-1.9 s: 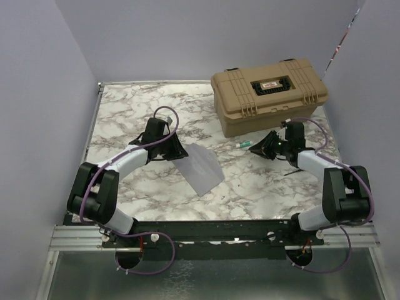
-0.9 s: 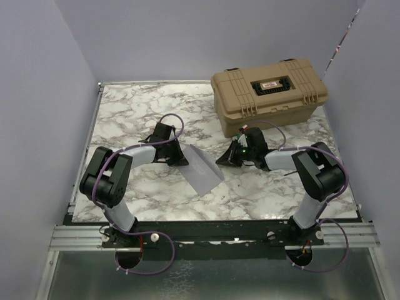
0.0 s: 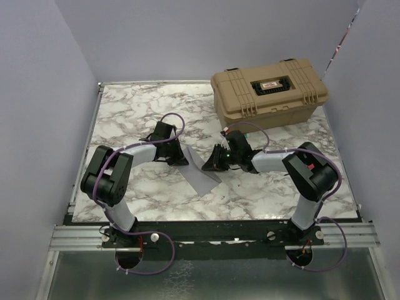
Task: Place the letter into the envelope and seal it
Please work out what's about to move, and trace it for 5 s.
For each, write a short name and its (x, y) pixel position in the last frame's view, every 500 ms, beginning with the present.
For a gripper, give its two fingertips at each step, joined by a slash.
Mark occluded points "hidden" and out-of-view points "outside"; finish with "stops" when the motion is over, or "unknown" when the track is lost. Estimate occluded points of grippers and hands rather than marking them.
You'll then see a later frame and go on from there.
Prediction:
grey paper envelope: (196, 170) (196, 171) (195, 171) (195, 171) (195, 171) (195, 171) (189, 172) stops
robot's left gripper: (188, 163)/(188, 163) (186, 163)/(186, 163) (189, 154)/(189, 154) stops
robot's right gripper: (202, 168)/(204, 169) (200, 169)/(201, 169) (201, 169)/(202, 169) (201, 170)/(203, 169) (193, 159)/(194, 159) (193, 161)/(194, 160) (190, 165)/(192, 164) (187, 167)/(192, 165) (187, 170)/(190, 167) (189, 174)/(191, 173) (192, 178)/(192, 178)

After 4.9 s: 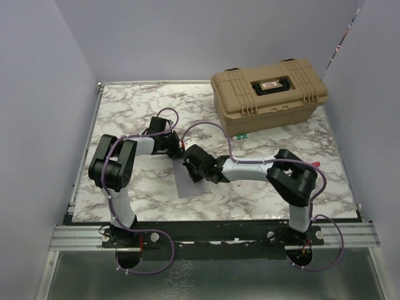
green and white glue stick: (241, 137) (241, 137) (241, 137) hidden (241, 137) (241, 137) (241, 137) (241, 137) (241, 137) (238, 138) (232, 141)
robot's left gripper: (190, 154)/(190, 154) (190, 154)/(190, 154) (190, 154)/(190, 154) (187, 146)/(193, 143) (163, 132)/(180, 125) (169, 143)/(182, 137) (176, 146)/(187, 141) (204, 147)/(215, 144) (215, 140)/(222, 137) (217, 139)/(227, 132) (219, 138)/(224, 135)
robot's right gripper: (192, 177)/(192, 177) (195, 182)/(195, 182) (204, 193)/(205, 193) (221, 171)/(228, 171) (245, 155)/(263, 160) (249, 164)/(259, 166) (254, 154)/(261, 157) (260, 144)/(260, 145) (253, 135)/(253, 136) (246, 138)/(247, 138) (239, 142)/(239, 142)

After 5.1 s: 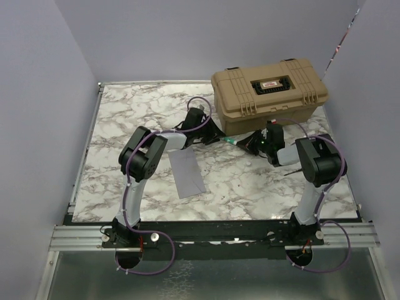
green and white glue stick: (231, 141) (225, 144) (221, 147) (219, 148) (219, 147) (218, 141) (213, 116) (210, 111) stops
robot's left gripper: (219, 139)/(224, 135) (211, 144)/(217, 140) (204, 144)/(211, 140) (199, 144)/(207, 139) (197, 144)/(207, 138) (195, 137)/(208, 132) (205, 104)/(211, 105) (212, 106)/(214, 106) (214, 109)/(215, 109) stops
robot's right gripper: (237, 143)/(237, 144) (237, 150)/(240, 152) (224, 147)/(235, 146) (218, 151)/(223, 149) (219, 152)/(223, 151) (219, 144)/(220, 144) (213, 118)/(214, 118) (209, 113)/(210, 113) (205, 119)/(211, 117) (208, 122)/(209, 121) (208, 120)/(208, 119)

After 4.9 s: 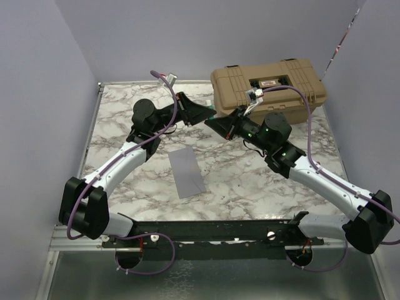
green and white glue stick: (211, 110) (208, 109) (194, 113) (199, 110) (207, 97) (208, 88) (204, 85) (206, 81) (212, 83) (222, 83) (227, 85)
robot's left gripper: (214, 110)/(216, 111) (213, 112)/(214, 113) (194, 111)/(195, 111) (206, 113)/(207, 114) (213, 93)/(214, 94) (215, 88)/(215, 88) (211, 84)/(211, 84) (209, 80)/(210, 79) (217, 83)/(218, 82) (228, 82)/(228, 83) (231, 82)/(232, 82)
robot's right gripper: (208, 120)/(209, 119) (204, 120)/(207, 119) (221, 130)/(230, 130) (212, 131)/(223, 128) (213, 105)/(216, 103) (209, 101)/(209, 100) (208, 95)/(210, 94) (210, 90)/(215, 85) (226, 111)/(240, 103) (238, 95)/(242, 99) (232, 102)/(230, 98)

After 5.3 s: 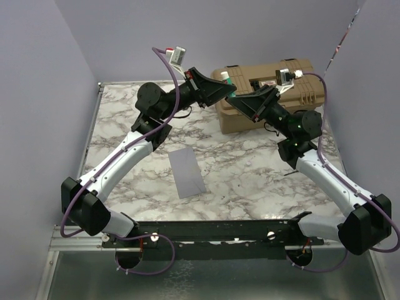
green and white glue stick: (229, 86) (225, 83) (221, 81) (217, 78) (216, 90) (216, 91) (215, 91) (212, 89) (211, 93) (210, 104) (209, 107)
robot's left gripper: (235, 85)/(235, 85) (226, 85)/(227, 85) (228, 81)/(229, 81) (221, 77)/(222, 77) (221, 89)/(221, 90) (221, 91)/(222, 92) (221, 91)/(221, 92) (217, 87)/(218, 88) (218, 95)/(218, 96) (215, 106)/(215, 107) (215, 108)/(215, 110)
robot's right gripper: (228, 98)/(226, 97) (224, 97)/(225, 96) (230, 88)/(231, 87) (226, 99)/(240, 84) (225, 103)/(226, 96) (225, 106)/(221, 99) (220, 105)/(218, 101) (213, 98)/(213, 96) (206, 117)/(213, 103) (218, 116)/(224, 103) (209, 100)/(217, 91)

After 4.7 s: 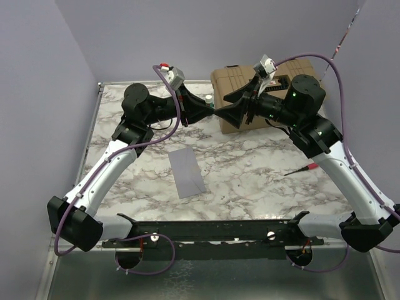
green and white glue stick: (210, 106) (209, 108) (208, 107) (210, 101) (210, 96) (209, 93) (209, 97) (207, 106) (204, 107) stops
robot's left gripper: (215, 107)/(215, 108) (215, 108)/(215, 110) (215, 108)/(215, 110) (212, 102)/(217, 109) (209, 97)/(210, 99) (209, 96)/(209, 96) (210, 99)/(210, 99) (207, 111)/(207, 112) (203, 112)/(203, 112) stops
robot's right gripper: (215, 110)/(223, 97) (206, 99)/(212, 92) (204, 98)/(205, 97) (212, 86)/(213, 86) (213, 80)/(214, 80) (212, 81)/(212, 82) (211, 85)/(217, 89) (241, 98)/(255, 103) (243, 153)/(259, 156) (243, 163)/(254, 164) (245, 163)/(252, 164)

